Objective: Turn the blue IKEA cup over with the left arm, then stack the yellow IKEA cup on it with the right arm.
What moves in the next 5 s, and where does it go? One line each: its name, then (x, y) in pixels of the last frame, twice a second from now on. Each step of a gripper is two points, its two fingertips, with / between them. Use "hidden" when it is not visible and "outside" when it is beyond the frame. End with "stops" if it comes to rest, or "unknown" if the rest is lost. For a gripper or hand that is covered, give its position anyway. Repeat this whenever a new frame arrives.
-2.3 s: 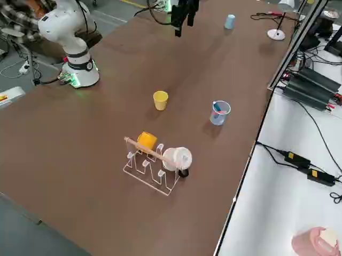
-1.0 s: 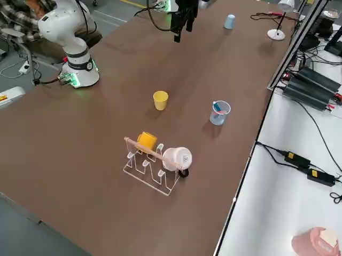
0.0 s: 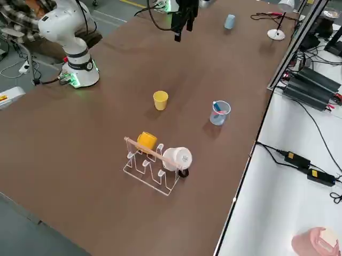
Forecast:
robot's left gripper: outside outside outside/(241, 5) (229, 6)/(238, 12) (228, 13)/(237, 17) (227, 16)/(236, 20) (227, 18)/(236, 23) (226, 20)/(235, 24) (226, 21)/(235, 25) (227, 21)/(234, 25) (231, 19)/(238, 22)
robot's right gripper: (178, 40)/(188, 30) (178, 40)/(189, 30) (178, 40)/(189, 30) (178, 40)/(189, 30) (178, 40)/(189, 30) (178, 40)/(189, 30) (178, 40)/(188, 31) (177, 41)/(188, 31) (175, 51)/(186, 41) (173, 55)/(183, 45) (170, 55)/(181, 45)

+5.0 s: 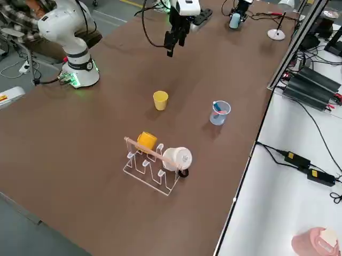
light blue plastic cup: (235, 21) (237, 17) (239, 13) (242, 9) (235, 7) (228, 11) (221, 21) (216, 28) (213, 31) (211, 35) (209, 37)
robot's left gripper: (231, 19)/(238, 22) (243, 5)/(251, 7) (234, 11)/(243, 13) (236, 10)/(244, 12) (234, 8)/(244, 9) (221, 14)/(230, 15) (215, 23)/(223, 24) (212, 29)/(220, 31) (210, 35)/(217, 37) (208, 36)/(215, 39) (207, 38)/(214, 41)
robot's right gripper: (170, 55)/(181, 45) (162, 63)/(172, 53) (160, 78)/(168, 68) (159, 94)/(168, 83) (157, 101)/(165, 90) (153, 107)/(161, 96) (152, 106)/(160, 96) (153, 107)/(160, 96) (154, 109)/(160, 100) (157, 107)/(159, 105) (159, 106)/(159, 105)

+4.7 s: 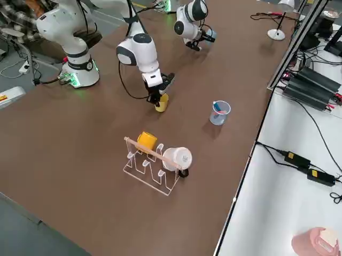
light blue plastic cup: (210, 36) (209, 38) (207, 40) (205, 41) (203, 42) (202, 44) (202, 45) stops
yellow plastic cup: (161, 102) (166, 98) (170, 93) (173, 85) (177, 76) (179, 71) (178, 71) (178, 70) (184, 62) (196, 45) (201, 42)
robot's left gripper: (207, 37)/(214, 40) (207, 38)/(213, 41) (205, 40)/(212, 43) (202, 41)/(208, 44) (200, 43)/(206, 46) (199, 43)/(206, 47) (198, 43)/(205, 47) (198, 43)/(206, 47) (199, 40)/(207, 43) (201, 29)/(209, 33) (199, 24)/(205, 27)
robot's right gripper: (158, 106)/(159, 105) (159, 105)/(160, 105) (165, 97)/(166, 97) (173, 81)/(173, 80) (175, 74)/(175, 73) (174, 74)/(174, 74) (173, 74)/(174, 74) (173, 74)/(174, 73) (180, 65)/(180, 64) (191, 47)/(191, 47) (200, 39)/(200, 39)

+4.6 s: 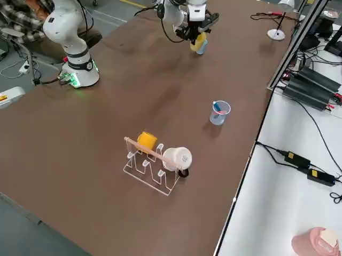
yellow plastic cup: (198, 42) (202, 42) (206, 42) (209, 40) (208, 33) (207, 32) (205, 33) (204, 34) (203, 37) (202, 40) (201, 43)
robot's left gripper: (201, 27)/(210, 31) (197, 23)/(203, 25) (200, 10)/(207, 11) outside outside outside outside outside outside outside outside
robot's right gripper: (193, 43)/(194, 43) (200, 40)/(201, 40) (203, 45)/(203, 45) (203, 42)/(203, 42) (203, 34)/(204, 34) (201, 33)/(201, 33) (201, 35)/(201, 35) (199, 36)/(200, 36) (198, 35)/(198, 35) (197, 37)/(198, 36) (196, 38)/(203, 35)

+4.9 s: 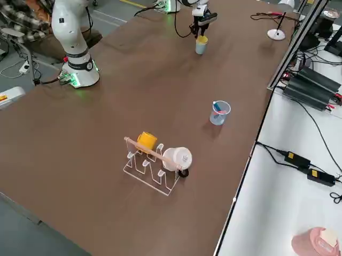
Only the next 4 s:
robot's right gripper: (196, 38)/(202, 36) (199, 38)/(210, 33) (204, 47)/(212, 38) (203, 60)/(208, 51) (195, 49)/(201, 38) (176, 42)/(189, 31) (171, 39)/(186, 29) (172, 38)/(187, 29) (174, 34)/(190, 25)

